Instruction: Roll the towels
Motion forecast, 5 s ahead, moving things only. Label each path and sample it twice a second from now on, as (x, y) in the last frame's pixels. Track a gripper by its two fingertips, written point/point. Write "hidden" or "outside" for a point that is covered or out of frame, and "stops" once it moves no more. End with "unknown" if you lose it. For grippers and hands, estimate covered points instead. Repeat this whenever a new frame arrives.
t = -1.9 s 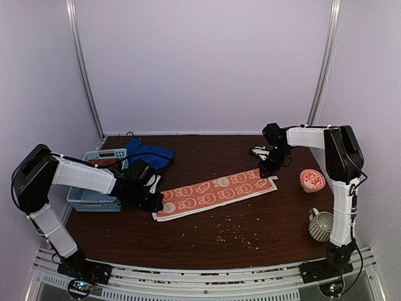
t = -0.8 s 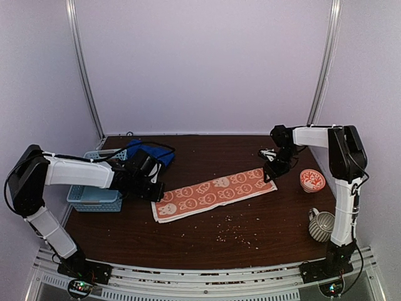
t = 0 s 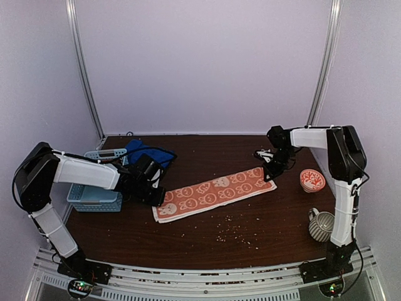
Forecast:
orange patterned towel: (213, 194) (229, 187) (224, 189) (219, 190) (215, 192) (211, 193) (208, 195) (207, 196) (205, 196) stops
robot's left gripper: (162, 201)/(162, 201) (162, 201)/(162, 201) (158, 202)/(159, 203) (161, 203)/(161, 203) (163, 203)/(163, 203) (164, 204)/(164, 204) (167, 205)/(167, 205) (170, 205)/(171, 205) (171, 204)/(172, 205) (170, 205)/(170, 205) (161, 185)/(162, 185)
robot's right gripper: (266, 180)/(268, 179) (280, 163)/(280, 163) (264, 172)/(265, 172) (245, 173)/(246, 173) (229, 179)/(229, 179) (215, 182)/(215, 182) (204, 187)/(205, 187) (198, 195)/(199, 195) (191, 196)/(191, 196) (179, 194)/(192, 196) (206, 169)/(220, 161)

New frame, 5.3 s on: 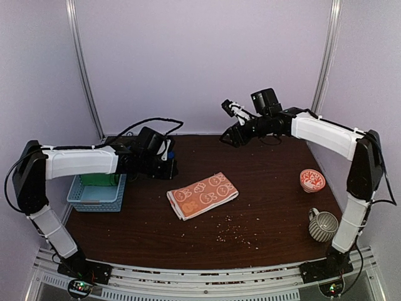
orange patterned towel: (203, 196) (203, 196) (203, 198) (202, 205) (202, 205) (205, 203) (208, 201) (208, 201) (209, 200) (216, 198) (217, 197)
robot's left gripper: (177, 173)/(177, 173) (179, 194)/(179, 194) (175, 197)/(175, 197) (182, 168)/(182, 168) (175, 192)/(175, 192) (183, 189)/(183, 189) (185, 181)/(185, 181) (197, 196)/(198, 196) (206, 221)/(207, 221) (215, 211)/(215, 212) (208, 184)/(220, 203)
robot's right gripper: (220, 140)/(229, 133) (220, 178)/(223, 176) (227, 187)/(229, 185) (226, 220)/(228, 217) (222, 194)/(224, 192) (230, 217)/(231, 215) (242, 210)/(243, 208) (223, 171)/(225, 170) (215, 184)/(217, 183) (221, 179)/(223, 179) (238, 165)/(240, 163)

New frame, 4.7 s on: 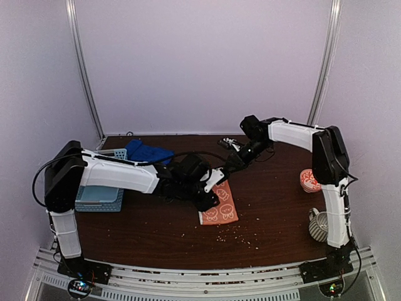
robot's left gripper: (212, 195)/(219, 204) (203, 194)/(212, 213) (205, 201)/(210, 218) (216, 210)/(217, 218) (214, 221)/(216, 231) (217, 222)/(218, 223) (218, 225)/(218, 225) stops
robot's right gripper: (223, 173)/(225, 173) (252, 180)/(253, 177) (256, 199)/(257, 195) (255, 201)/(256, 197) (255, 199)/(256, 195) (257, 188)/(258, 184) (270, 184)/(271, 178) (244, 224)/(243, 217) (228, 233)/(227, 226) (225, 230)/(224, 224) (224, 228)/(223, 222)

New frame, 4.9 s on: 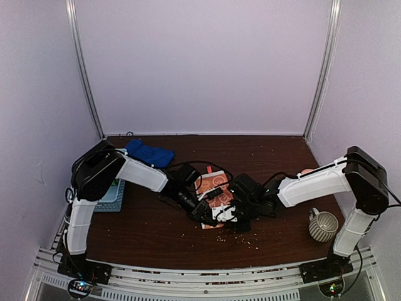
orange patterned towel: (214, 200) (213, 199) (218, 211) (219, 205) (219, 204) (219, 204) (220, 204) (221, 204) (222, 204) stops
robot's left gripper: (215, 225)/(216, 225) (214, 223)/(214, 223) (194, 201)/(200, 204) (195, 205)/(201, 219) (218, 224)/(218, 233) (212, 225)/(212, 235) (218, 224)/(218, 230) (216, 217)/(217, 230) (218, 223)/(218, 231) (223, 221)/(223, 228) (226, 221)/(226, 224)
robot's right gripper: (224, 227)/(223, 223) (221, 223)/(221, 223) (222, 236)/(222, 236) (222, 228)/(222, 228) (221, 229)/(221, 229) (222, 229)/(222, 229) (224, 230)/(224, 230) (227, 227)/(227, 227) (227, 227)/(227, 227) (227, 226)/(228, 226) (231, 208)/(232, 208)

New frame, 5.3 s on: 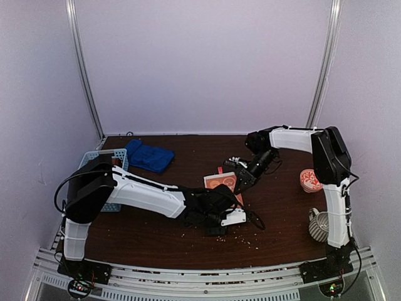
orange patterned towel: (224, 200) (224, 211) (223, 214) (222, 213) (222, 213) (221, 213) (220, 212) (220, 211) (221, 211) (222, 211) (225, 213)
robot's left gripper: (226, 223)/(226, 224) (224, 238)/(224, 239) (221, 236)/(221, 236) (224, 234)/(224, 234) (223, 235)/(223, 235) (223, 235)/(223, 236) (200, 204)/(203, 209) (215, 214)/(216, 226) (218, 222)/(217, 234) (218, 229)/(218, 231) (224, 238)/(224, 239)
robot's right gripper: (235, 194)/(237, 193) (227, 204)/(228, 202) (258, 127)/(261, 124) (248, 215)/(246, 207) (236, 232)/(235, 222) (231, 236)/(230, 233) (231, 234)/(231, 233) (229, 232)/(229, 232) (230, 232)/(230, 232) (231, 232)/(231, 232) (240, 159)/(242, 155)

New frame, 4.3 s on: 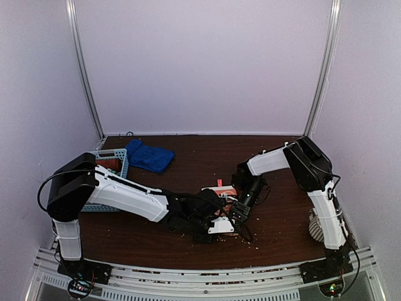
orange patterned towel: (221, 211) (224, 212) (226, 213) (227, 215) (227, 215) (227, 216) (226, 220) (229, 221) (231, 222) stops
robot's left gripper: (218, 227)/(217, 235) (220, 231)/(220, 233) (225, 235)/(225, 236) (227, 235)/(227, 236) (226, 236)/(227, 236) (223, 232)/(225, 235) (191, 197)/(197, 205) (223, 214)/(224, 230) (227, 233)/(225, 246) (226, 237)/(226, 239) (230, 239)/(231, 241)
robot's right gripper: (230, 232)/(230, 232) (232, 213)/(233, 212) (256, 132)/(257, 126) (246, 234)/(242, 223) (237, 239)/(234, 228) (234, 237)/(233, 235) (232, 239)/(232, 238) (235, 240)/(235, 240) (236, 241)/(236, 241) (237, 239)/(236, 239) (247, 164)/(248, 160)

